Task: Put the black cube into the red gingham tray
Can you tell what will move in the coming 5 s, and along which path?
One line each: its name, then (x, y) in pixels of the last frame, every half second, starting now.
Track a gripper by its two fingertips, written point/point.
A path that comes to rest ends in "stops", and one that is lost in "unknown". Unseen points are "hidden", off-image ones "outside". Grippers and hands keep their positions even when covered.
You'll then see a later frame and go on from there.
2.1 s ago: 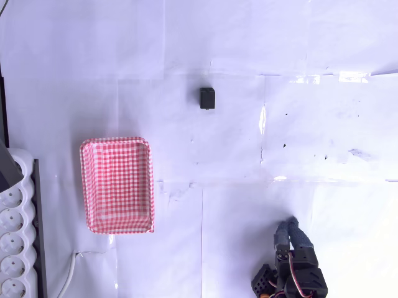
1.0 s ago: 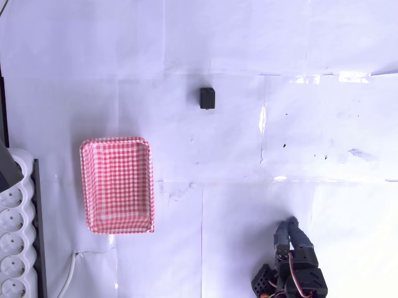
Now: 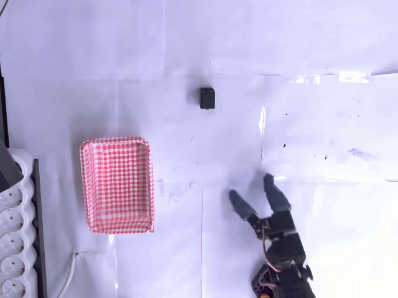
robot gripper: (231, 191)/(268, 174) (209, 168)/(250, 146) (193, 161)/(238, 127) (185, 142)/(231, 109) (183, 131)/(230, 98) (181, 119)/(229, 87) (178, 111)/(226, 79) (177, 104)/(223, 74) (176, 100)/(216, 76) (184, 97)/(216, 80) (191, 95)/(216, 83)

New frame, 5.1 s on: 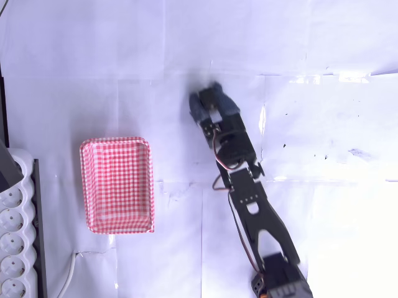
black cube: (208, 99) (172, 137) (137, 176) (113, 193) (118, 181) (131, 175) stops
robot gripper: (193, 94)/(216, 84) (160, 136)/(182, 122) (127, 177)/(147, 161) (102, 204)/(126, 182) (97, 213)/(130, 181) (172, 211)/(200, 186) (279, 202)/(290, 196) (282, 220)/(291, 216) stops

